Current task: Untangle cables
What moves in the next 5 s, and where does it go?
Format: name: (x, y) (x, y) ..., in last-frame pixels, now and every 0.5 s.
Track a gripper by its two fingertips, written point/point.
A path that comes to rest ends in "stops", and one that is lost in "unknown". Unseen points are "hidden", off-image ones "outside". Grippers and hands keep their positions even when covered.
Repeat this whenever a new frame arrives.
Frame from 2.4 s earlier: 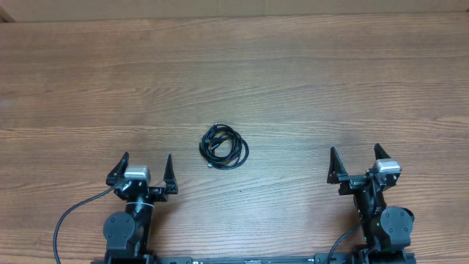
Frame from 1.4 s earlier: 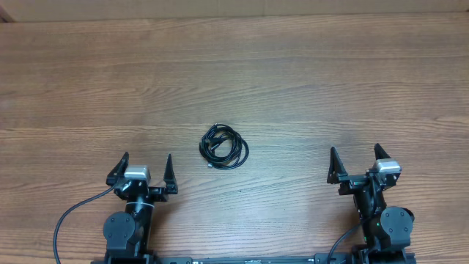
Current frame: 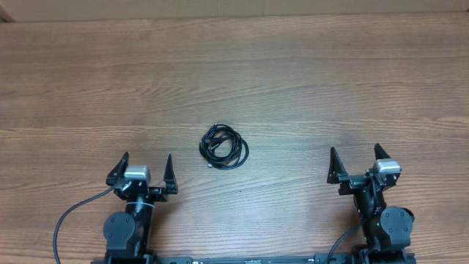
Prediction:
black cable with silver plugs: (224, 146) (224, 146) (224, 146) (224, 146) (224, 146) (223, 146) (223, 145) (222, 138) (226, 109) (233, 90) (241, 98)
thin black cable: (224, 147) (224, 147) (224, 147) (224, 147) (224, 147) (224, 147) (223, 147) (222, 144) (223, 138) (229, 141) (242, 157)
black USB cable: (224, 148) (224, 148) (224, 148) (224, 148) (224, 148) (223, 148) (223, 148) (220, 146) (216, 148) (213, 158) (213, 178)
robot's left gripper: (129, 154)/(169, 155) (149, 151)/(183, 157) (137, 146)/(180, 160) (157, 147)/(193, 146) (152, 155)/(186, 143) (135, 161)/(168, 142) (135, 163)/(168, 144) (137, 167)/(170, 148) (159, 158)/(188, 142) (177, 152)/(202, 140) (180, 153)/(203, 141)
robot's right gripper: (335, 148)/(374, 145) (312, 163)/(331, 150) (343, 163)/(373, 151) (296, 122)/(318, 128) (231, 149)/(250, 154) (232, 139)/(245, 143) (224, 142)/(233, 144) (213, 130)/(213, 130) (215, 81)/(215, 81) (242, 73)/(242, 73) (243, 23)/(243, 23)

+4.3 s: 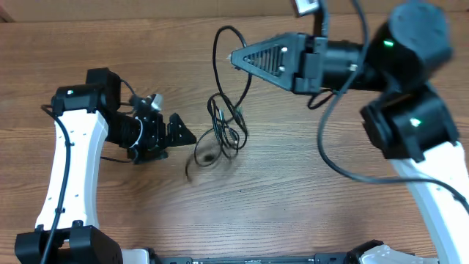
black cable with silver plugs: (229, 87) (238, 95) (245, 95) (247, 74) (236, 82) (237, 81) (236, 83) (245, 77) (294, 62) (316, 75) (266, 95)
thin black cable: (224, 135) (237, 150) (247, 158) (244, 144) (245, 158) (244, 157) (241, 157) (223, 154) (206, 142) (242, 164) (227, 194)
black USB cable: (213, 150) (213, 170) (213, 186) (213, 185) (213, 185) (213, 185) (213, 185) (213, 185) stops
robot's left gripper: (170, 154)/(197, 140) (181, 153)/(202, 142) (180, 151)/(203, 140) (188, 145)/(211, 133) (203, 130)/(225, 108) (223, 132)/(240, 117) (236, 129)/(243, 122) (193, 128)/(193, 128) (136, 129)/(136, 129) (156, 123)/(184, 107) (213, 109)/(228, 113)
robot's right gripper: (236, 57)/(236, 57) (230, 47)/(230, 47) (253, 66)/(253, 66) (239, 0)/(239, 0) (221, 23)/(221, 23) (221, 24)/(221, 24) (220, 26)/(220, 26) (262, 18)/(262, 18) outside outside (258, 23)/(258, 23)

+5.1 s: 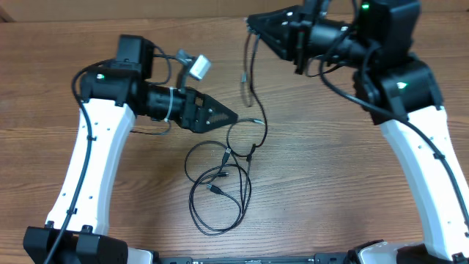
black cable with silver plugs: (252, 99) (256, 103) (247, 92) (249, 90) (254, 91) (256, 91) (256, 94) (250, 82) (242, 70) (235, 66) (204, 53)
robot's left gripper: (222, 110)/(236, 117) (246, 103)/(252, 119) (264, 95)/(271, 108) (266, 99)/(266, 99) (260, 85)/(274, 99) (273, 83)/(277, 88) (274, 85)/(274, 85) (261, 40)/(261, 40) outside outside outside
robot's right gripper: (248, 26)/(248, 26) (235, 30)/(235, 30) (223, 21)/(223, 21) (223, 15)/(223, 15) (240, 12)/(240, 12) (236, 14)/(236, 14) (253, 12)/(253, 14) (318, 22)/(325, 56) (263, 72)/(276, 70) (253, 75)/(261, 62) (257, 76)/(281, 75)

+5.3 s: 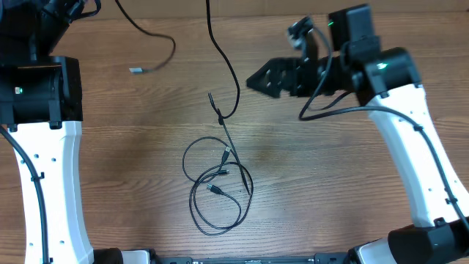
black cable with silver plugs: (185, 45) (183, 50) (175, 45) (126, 49) (98, 48) (117, 43) (115, 44) (95, 52) (89, 54) stops
thin black cable: (224, 188) (224, 190) (225, 189) (231, 183) (236, 180) stops
robot's left gripper: outside outside outside outside outside outside (33, 64)/(29, 37) (28, 89)/(28, 57) (153, 73)/(182, 59) (233, 129)/(268, 136) (258, 164)/(287, 183)
robot's right gripper: (248, 88)/(274, 87) (218, 132)/(249, 127) (229, 146)/(235, 146) (261, 144)/(261, 144) (245, 142)/(280, 145) (249, 148)/(284, 151) (253, 154)/(289, 157) (281, 142)/(318, 150) (353, 119)/(384, 144) (382, 120)/(409, 150) (384, 112)/(410, 142)

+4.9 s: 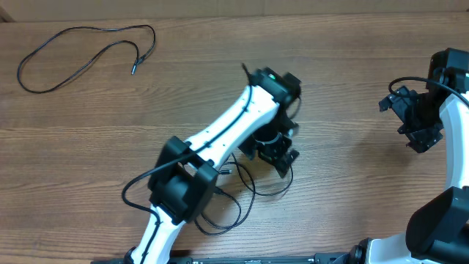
thin black cable: (239, 180) (239, 180) (239, 180) (238, 180) (245, 165) (273, 85) (177, 52) (144, 68) (111, 83) (81, 101) (66, 128)
black USB cable: (210, 184) (210, 184) (210, 184) (211, 185) (224, 192) (250, 188) stops
robot's left gripper: (255, 161)/(285, 178) (270, 175)/(294, 198) (275, 187)/(287, 198) (274, 199)/(274, 199) (300, 120)/(300, 121) outside outside outside outside outside outside

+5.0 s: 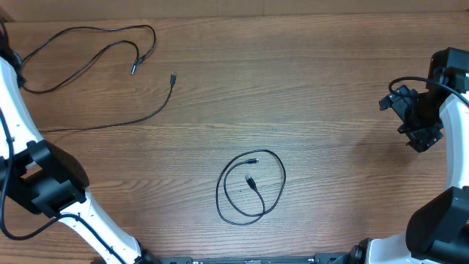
thin black cable: (66, 128) (66, 139) (66, 144) (66, 144) (66, 144) (66, 144) (66, 144) (66, 144) (64, 144) (57, 144) (44, 147)
robot's left gripper: outside (24, 149)/(26, 147) (30, 144)/(59, 118) (45, 110)/(70, 82) (92, 97)/(122, 82) (150, 95)/(181, 97) (154, 101)/(175, 104) (160, 109)/(173, 111) (164, 116)/(164, 116) (128, 84)/(128, 84) (56, 120)/(56, 120)

